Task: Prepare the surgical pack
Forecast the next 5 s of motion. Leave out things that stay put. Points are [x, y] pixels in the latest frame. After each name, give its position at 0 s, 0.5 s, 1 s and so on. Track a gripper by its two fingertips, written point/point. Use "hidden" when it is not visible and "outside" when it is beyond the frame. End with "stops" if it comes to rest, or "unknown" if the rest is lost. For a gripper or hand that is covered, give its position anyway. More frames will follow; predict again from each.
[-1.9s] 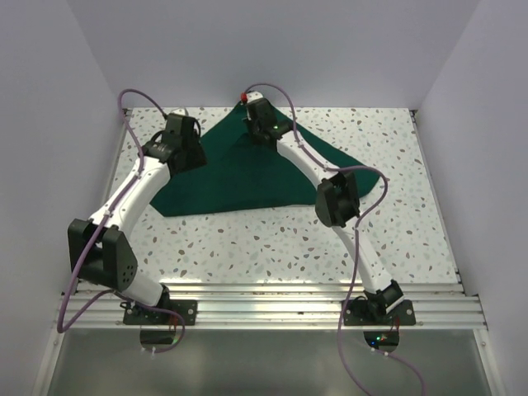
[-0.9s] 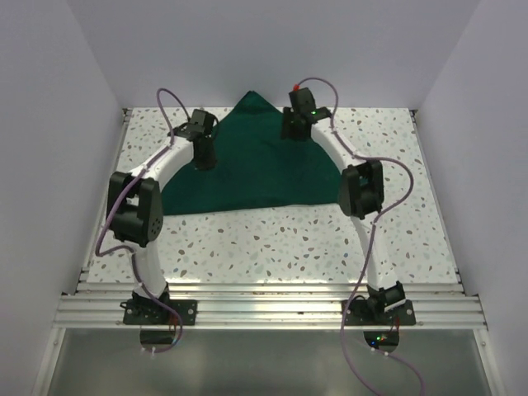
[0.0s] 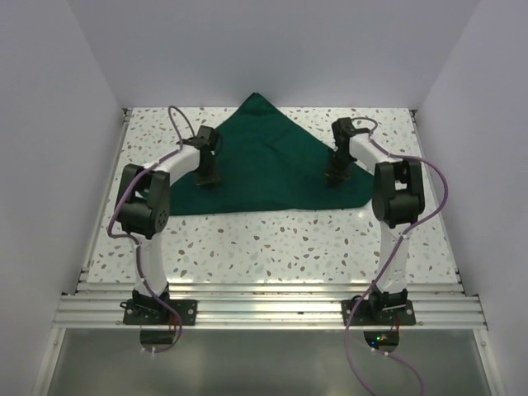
green surgical drape: [259, 169] [262, 181] [262, 181] [262, 181] [262, 181] [262, 181] [263, 181] [265, 181] [274, 180] [287, 179] [289, 179]
robot's left gripper: [210, 189]/[210, 189] [207, 202]/[208, 202] [186, 193]/[201, 190] [130, 205]/[151, 190] [135, 212]/[152, 201] [134, 204]/[148, 195] [137, 200]/[151, 192] [152, 200]/[152, 200] [200, 155]/[200, 155] [277, 157]/[277, 157] [300, 171]/[300, 171]
robot's right gripper: [330, 186]/[330, 186] [338, 205]/[338, 205] [339, 185]/[342, 186] [318, 202]/[320, 203] [315, 199]/[317, 200] [314, 199]/[316, 200] [315, 200]/[317, 200] [317, 199]/[319, 199] [328, 211]/[328, 211] [329, 217]/[329, 217] [329, 217]/[329, 217]

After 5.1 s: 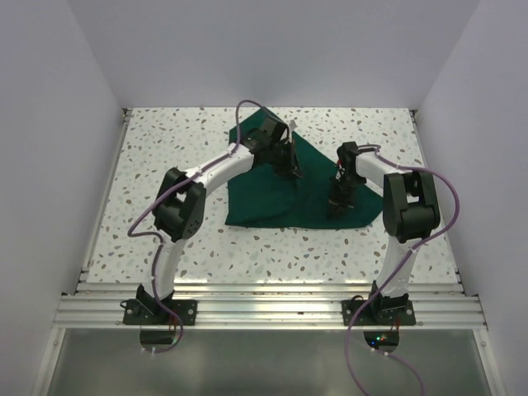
green surgical drape: [290, 179] [290, 179] [290, 179] [290, 179] [290, 179] [290, 179] [290, 179] [282, 175] [269, 171] [267, 171] [264, 171]
robot's left gripper: [303, 176]/[303, 176] [309, 187]/[309, 187] [300, 186]/[320, 185] [266, 164]/[269, 164] [241, 190]/[243, 190] [228, 183]/[230, 183] [223, 181]/[225, 181] [218, 179]/[220, 179] [209, 183]/[211, 183] [201, 190]/[203, 190] [197, 193]/[199, 193]
robot's right gripper: [328, 217]/[328, 217] [328, 217]/[328, 217] [328, 217]/[328, 217] [336, 201]/[344, 204] [377, 191]/[389, 200] [375, 198]/[387, 206] [382, 202]/[384, 204] [343, 164]/[343, 164] [264, 159]/[264, 159] [239, 178]/[239, 178] [228, 182]/[228, 182]

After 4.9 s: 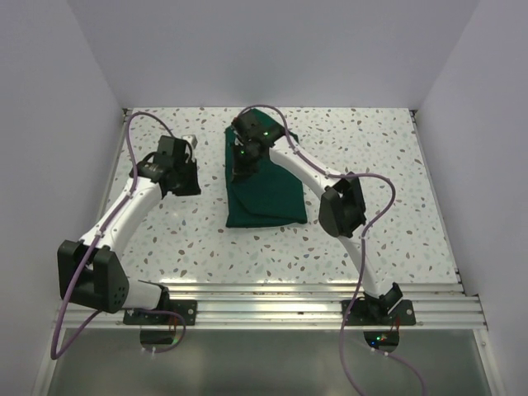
robot's left gripper: [197, 192]/[200, 192] [196, 195]/[198, 195] [201, 193]/[206, 193] [235, 163]/[235, 163] [250, 171]/[250, 171] [245, 171]/[245, 171] [237, 178]/[237, 178] [231, 167]/[231, 167] [233, 171]/[233, 171] [235, 147]/[235, 147] [235, 146]/[239, 145]
robot's right gripper: [230, 181]/[230, 181] [224, 186]/[224, 186] [228, 183]/[241, 184] [285, 147]/[285, 147] [276, 180]/[276, 180] [275, 174]/[275, 174] [279, 176]/[279, 176] [275, 168]/[275, 168] [267, 171]/[267, 171] [272, 154]/[272, 154] [289, 152]/[290, 153]

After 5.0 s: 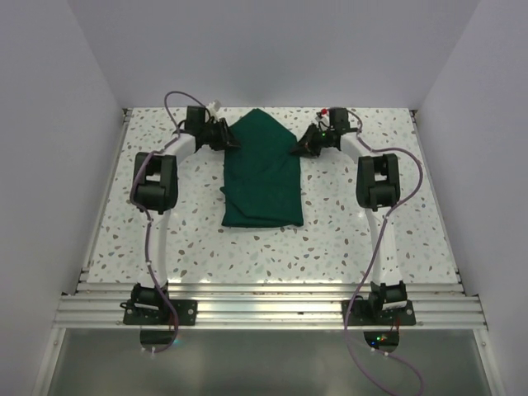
green surgical drape: [262, 171] [262, 171] [262, 171] [262, 172] [262, 179] [264, 198] [267, 217] [271, 229] stops
robot's left gripper: [234, 146]/[239, 144] [217, 124]/[233, 121] [224, 131]/[238, 128] [236, 131]/[236, 131] [232, 130]/[232, 130] [230, 175]/[230, 175] [233, 212]/[233, 212] [224, 219]/[235, 220] [230, 187]/[246, 188] [229, 186]/[245, 187] [225, 186]/[240, 187]
robot's right gripper: [289, 152]/[290, 153] [295, 139]/[306, 144] [289, 139]/[297, 142] [285, 142]/[285, 142] [287, 137]/[287, 137] [296, 183]/[296, 183] [301, 206]/[301, 206] [302, 234]/[313, 238] [288, 197]/[305, 202] [274, 205]/[286, 209] [277, 205]/[277, 205]

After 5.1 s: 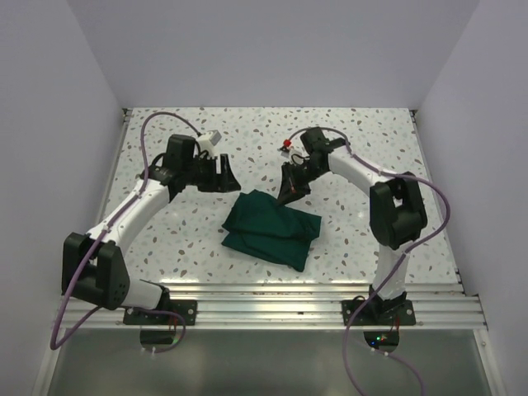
robot's left gripper: [224, 187]/[240, 187] [220, 190]/[235, 190] [221, 194]/[231, 193] [218, 217]/[220, 217] [219, 227]/[223, 226] [206, 221]/[222, 216] [209, 211]/[226, 203] [220, 207]/[223, 205] [217, 209]/[222, 206] [211, 228]/[212, 228] [222, 247]/[222, 247]
robot's right gripper: [276, 205]/[277, 205] [279, 248]/[279, 248] [296, 246]/[309, 247] [327, 235]/[329, 235] [312, 231]/[315, 232] [312, 206]/[331, 212] [298, 213]/[313, 221] [302, 236]/[308, 238] [307, 237]/[310, 238] [325, 230]/[336, 231] [311, 238]/[312, 238]

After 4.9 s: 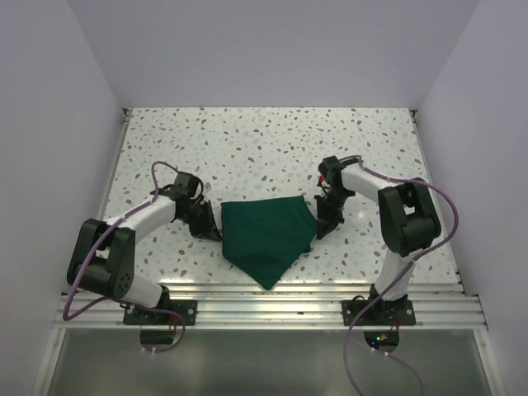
green surgical drape: [266, 237] [263, 232] [260, 226] [257, 221] [256, 219] [255, 218] [255, 218] [254, 219] [255, 222] [256, 222] [259, 220]
robot's left gripper: [221, 240]/[221, 240] [212, 244]/[218, 241] [241, 199]/[260, 201] [265, 219]/[284, 231] [255, 224]/[268, 235] [259, 226]/[262, 228] [263, 226]/[263, 226] [266, 221]/[266, 221] [263, 221]/[264, 221] [269, 221]/[270, 221] [271, 217]/[272, 217]
robot's right gripper: [318, 238]/[319, 238] [288, 192]/[289, 192] [312, 201]/[335, 207] [321, 220]/[344, 230] [320, 223]/[343, 234] [315, 223]/[335, 235] [291, 218]/[292, 219] [271, 218]/[271, 218] [262, 216]/[262, 216] [271, 225]/[271, 225] [265, 229]/[266, 230]

